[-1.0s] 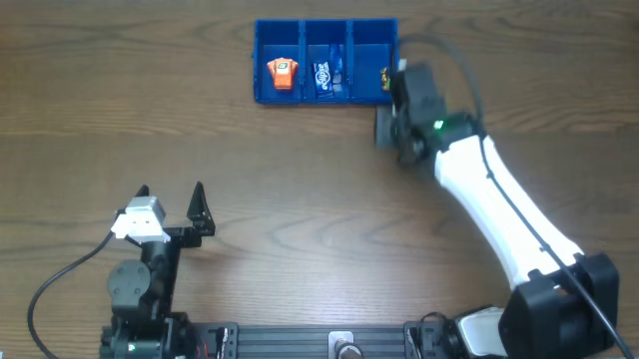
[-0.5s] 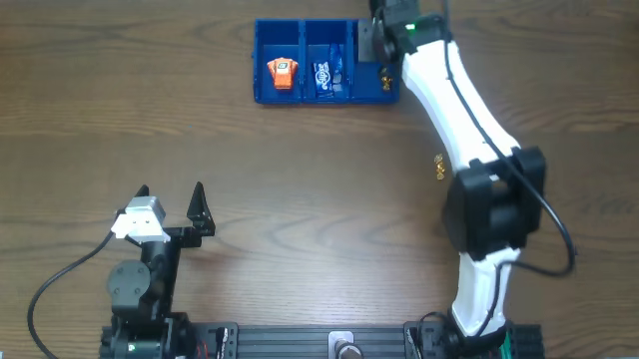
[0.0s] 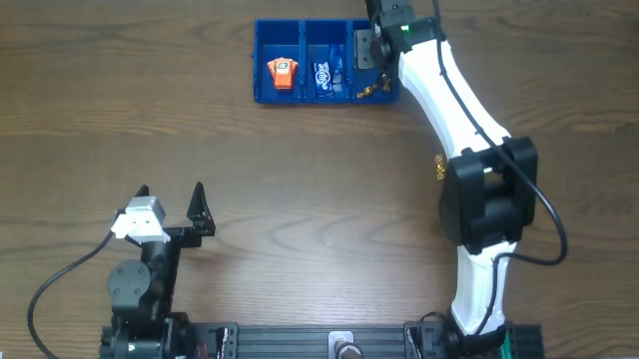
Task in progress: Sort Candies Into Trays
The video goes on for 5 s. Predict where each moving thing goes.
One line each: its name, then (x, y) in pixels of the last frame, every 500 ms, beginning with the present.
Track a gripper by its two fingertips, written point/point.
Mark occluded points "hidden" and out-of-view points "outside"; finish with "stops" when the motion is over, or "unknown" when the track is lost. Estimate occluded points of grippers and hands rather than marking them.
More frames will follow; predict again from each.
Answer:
right gripper: (369, 66)/(388, 64) (440, 146)/(459, 146) (433, 168)/(451, 169) (437, 167)/(444, 168) (437, 167)/(443, 168) (437, 167)/(443, 168) (429, 168)/(435, 168) (398, 63)/(404, 62) (379, 61)/(387, 60) (405, 80)/(431, 78) (430, 100)/(474, 97)

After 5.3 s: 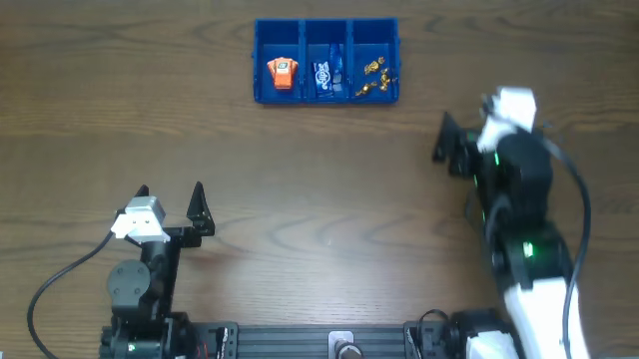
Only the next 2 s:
right gripper: (445, 112)/(500, 108) (447, 157)/(505, 160) (441, 178)/(499, 181) (436, 180)/(493, 180) (435, 181)/(492, 179)

